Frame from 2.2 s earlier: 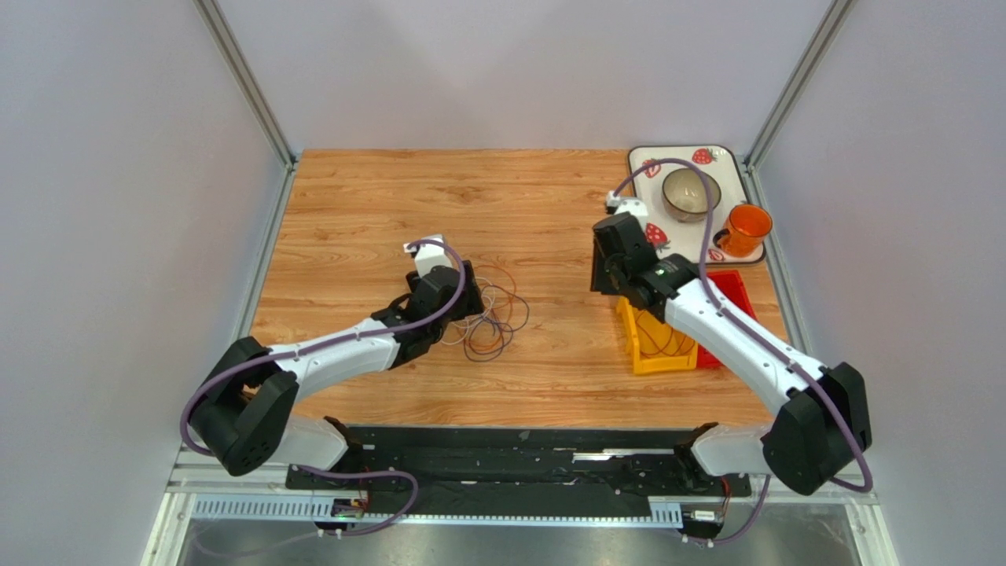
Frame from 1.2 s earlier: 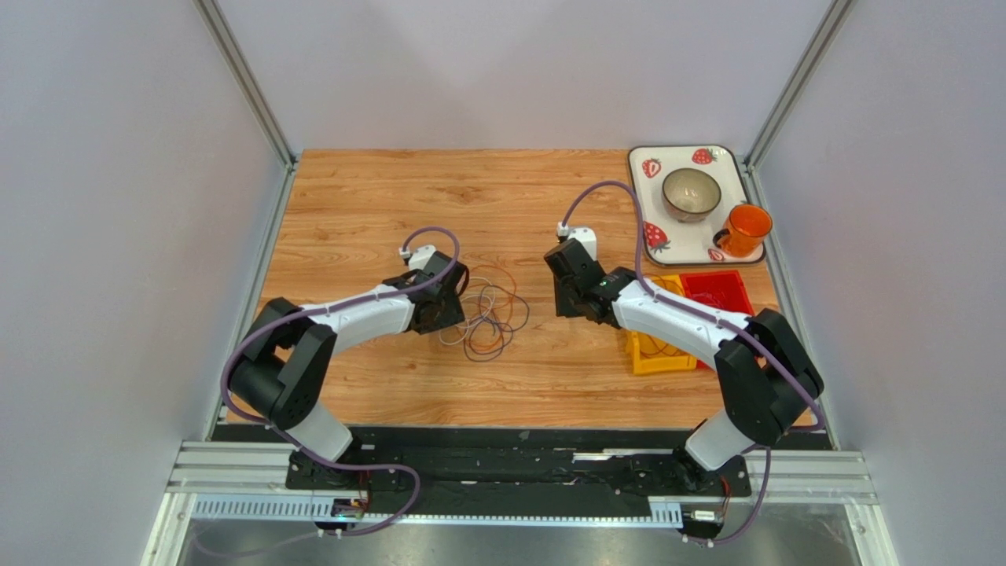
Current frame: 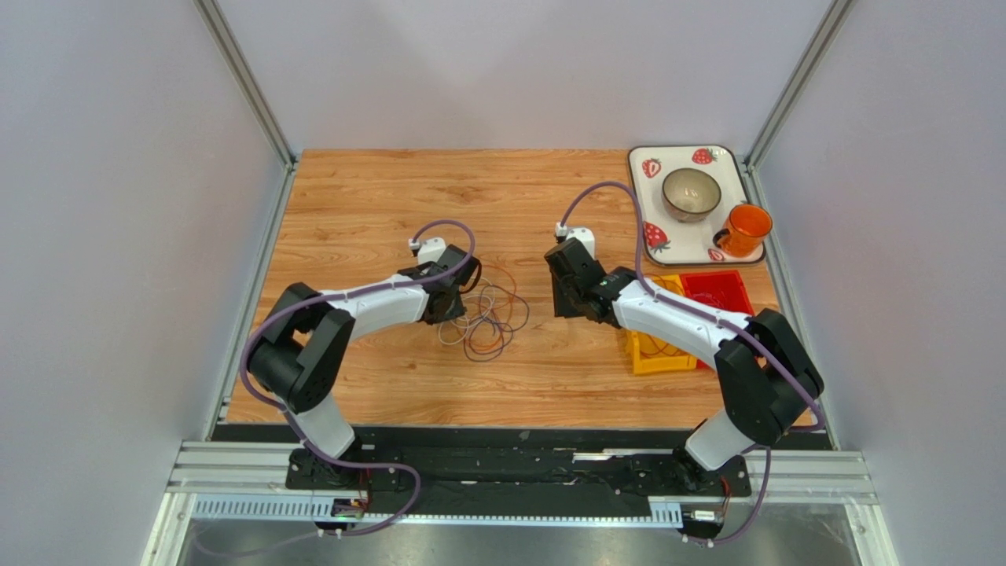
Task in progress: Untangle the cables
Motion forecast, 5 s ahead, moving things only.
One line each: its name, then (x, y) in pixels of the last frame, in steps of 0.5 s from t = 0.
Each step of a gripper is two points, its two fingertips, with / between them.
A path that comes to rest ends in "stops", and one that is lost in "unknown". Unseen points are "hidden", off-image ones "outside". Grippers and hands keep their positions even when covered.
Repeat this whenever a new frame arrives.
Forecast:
white cable: (465, 314) (464, 316) (463, 305) (473, 256) (506, 256) (515, 273) (514, 284) (510, 294) (506, 297) (503, 305) (503, 311)
robot's left gripper: (440, 314)/(451, 311) (445, 315)/(446, 315) (441, 312)/(441, 312) (446, 254)/(446, 254) (485, 250)/(485, 250) (496, 262)/(496, 262) (498, 272)/(498, 272) (496, 283)/(496, 283) stops
robot's right gripper: (562, 304)/(573, 303) (562, 303)/(572, 302) (563, 305)/(574, 305) (563, 305)/(573, 304) (570, 306)/(580, 305) (567, 306)/(592, 302) (542, 325)/(564, 305) (503, 339)/(523, 313) (493, 333)/(513, 307) (491, 334)/(510, 309) (494, 323)/(504, 310)

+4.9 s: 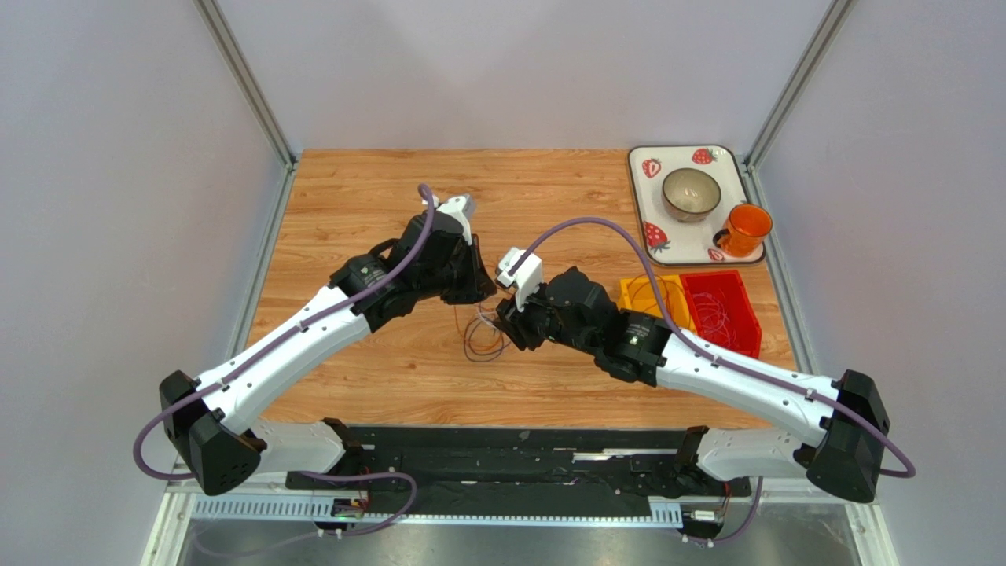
white cable: (503, 310) (506, 315) (533, 289) (596, 273) (647, 292) (656, 305) (662, 319) (661, 331) stops
robot's left gripper: (496, 289)/(496, 289) (496, 290)/(496, 290) (469, 286)/(497, 284) (447, 310)/(472, 309) (450, 320)/(472, 321) stops
robot's right gripper: (494, 322)/(504, 310) (498, 316)/(498, 316) (518, 294)/(518, 294) (602, 252)/(602, 252) (651, 273)/(651, 273) (665, 275)/(665, 275) (661, 292)/(661, 292) (659, 307)/(659, 307) (642, 302)/(642, 302) (635, 283)/(648, 286) (647, 294)/(647, 294)

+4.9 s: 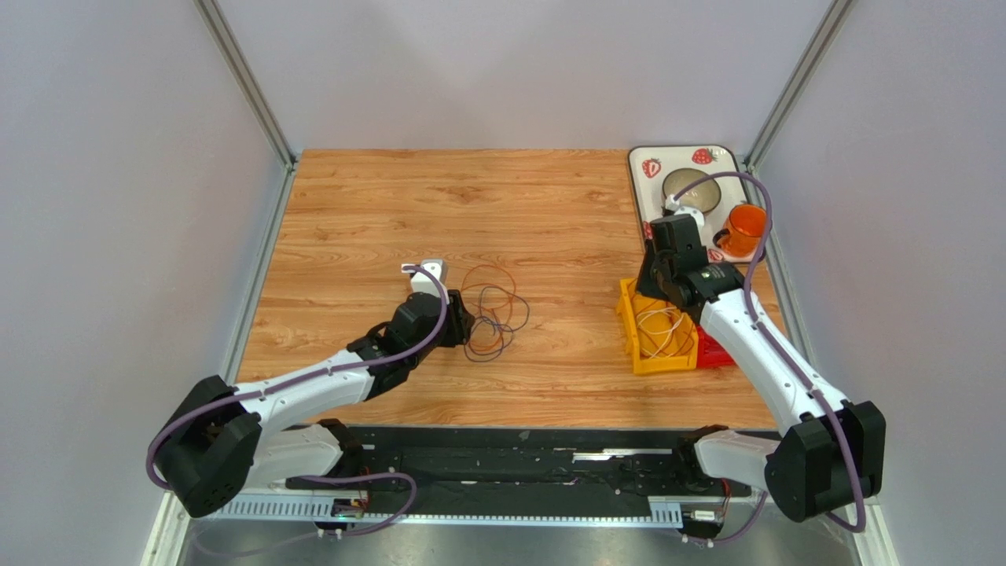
robot's left gripper: (457, 317)/(473, 318) (457, 317)/(473, 318) (456, 317)/(474, 318) (450, 301)/(470, 299) (448, 297)/(463, 295) (449, 301)/(463, 299) (450, 293)/(463, 292) (457, 290)/(458, 290) (458, 287)/(458, 287) (448, 238)/(455, 237) (448, 293)/(464, 295)
robot's right gripper: (645, 284)/(645, 284) (663, 325)/(663, 325) (655, 321)/(655, 321) (563, 315)/(577, 314) (561, 315)/(574, 314) (559, 316)/(571, 315) (561, 315)/(573, 314) (562, 315)/(575, 314) (564, 314)/(576, 314) (557, 314)/(573, 313) (554, 318)/(569, 316)

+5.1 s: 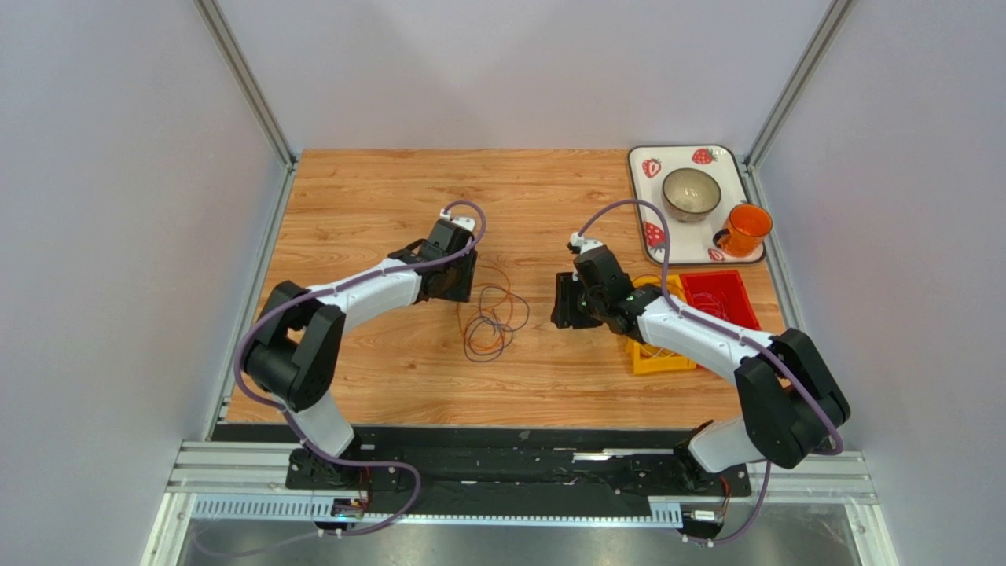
orange cable: (486, 308) (486, 308) (484, 308) (482, 304) (478, 289) (493, 256) (526, 296) (524, 340) (528, 353) stops
dark purple cable: (494, 325) (494, 325) (494, 325) (494, 325) (490, 328) (490, 332) (502, 352) stops
robot's left gripper: (454, 292)/(467, 294) (458, 293)/(469, 295) (461, 291)/(462, 291) (456, 293)/(456, 293) (459, 229)/(459, 229) (475, 154)/(475, 154) (503, 234)/(503, 234) (511, 328)/(511, 328) (483, 327)/(495, 330) (456, 349)/(464, 349) (452, 354)/(457, 354)
robot's right gripper: (553, 318)/(568, 317) (552, 320)/(567, 318) (551, 321)/(566, 319) (552, 320)/(566, 318) (552, 318)/(566, 317) (552, 318)/(569, 316) (584, 302)/(606, 302) (581, 313)/(604, 316) (549, 329)/(573, 329) (517, 336)/(541, 336) (500, 326)/(527, 334)

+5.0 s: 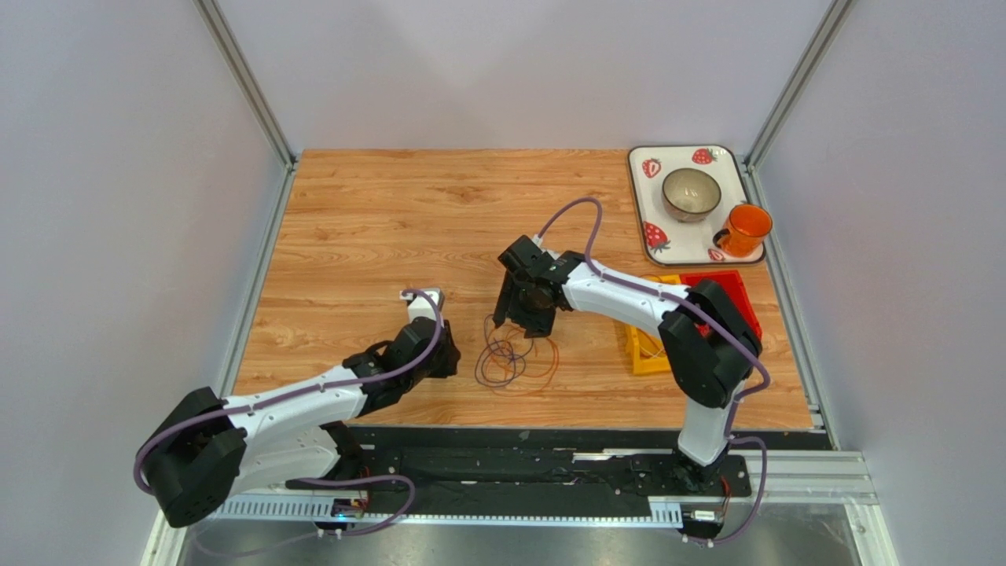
orange cable: (528, 354) (528, 354) (529, 351) (532, 344) (537, 335) (535, 332) (550, 322) (560, 320) (574, 310) (626, 244) (657, 199)
dark purple cable: (501, 354) (501, 354) (502, 353) (508, 351) (518, 351) (522, 354) (523, 352) (527, 352) (521, 354) (551, 323) (556, 319)
robot's left gripper: (453, 353)/(458, 353) (453, 353)/(458, 353) (454, 352)/(458, 352) (454, 352)/(458, 352) (454, 355)/(459, 355) (467, 352)/(480, 355) (504, 377)/(517, 381) (518, 364)/(521, 365) (506, 359)/(506, 359) (442, 337)/(442, 337) (454, 339)/(454, 339)
robot's right gripper: (499, 324)/(525, 333) (501, 321)/(525, 333) (509, 322)/(529, 331) (523, 322)/(523, 322) (524, 325)/(524, 325) (525, 298)/(525, 298) (543, 282)/(543, 282) (550, 287)/(550, 287) (564, 275)/(564, 275) (628, 180)/(628, 180) (670, 148)/(670, 148)

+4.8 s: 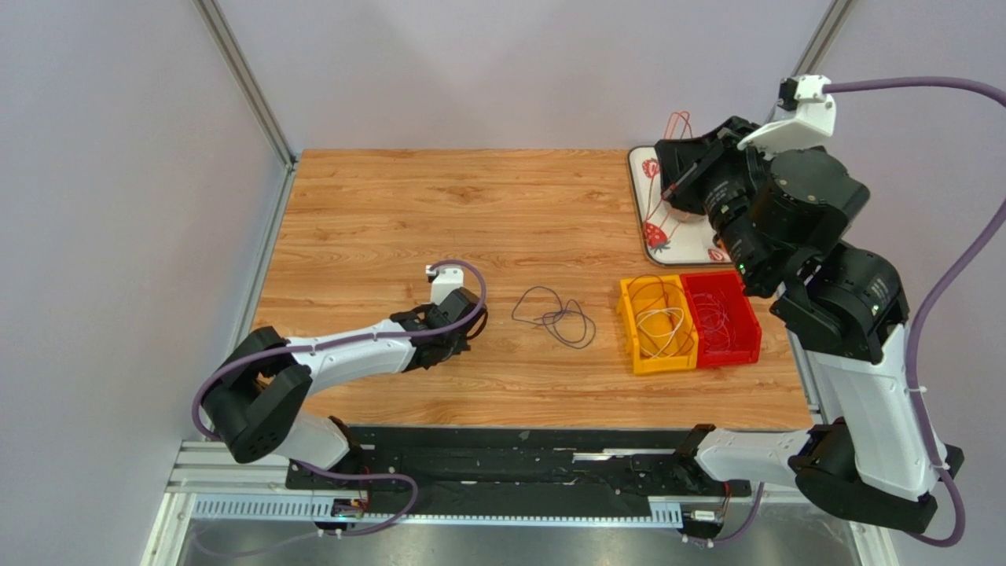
orange cable: (666, 181) (646, 229) (660, 270) (663, 291) (659, 292) (659, 295) (660, 302) (657, 313) (657, 317) stops
robot's right gripper: (664, 143)/(664, 143) (665, 189)/(665, 189) (685, 240)/(685, 240) (674, 262)/(674, 262) (685, 244)/(685, 244) (659, 267)/(659, 267) (658, 285)/(658, 285) (655, 303)/(655, 303) (644, 302)/(644, 302) (636, 288)/(648, 292) (582, 298)/(598, 297)

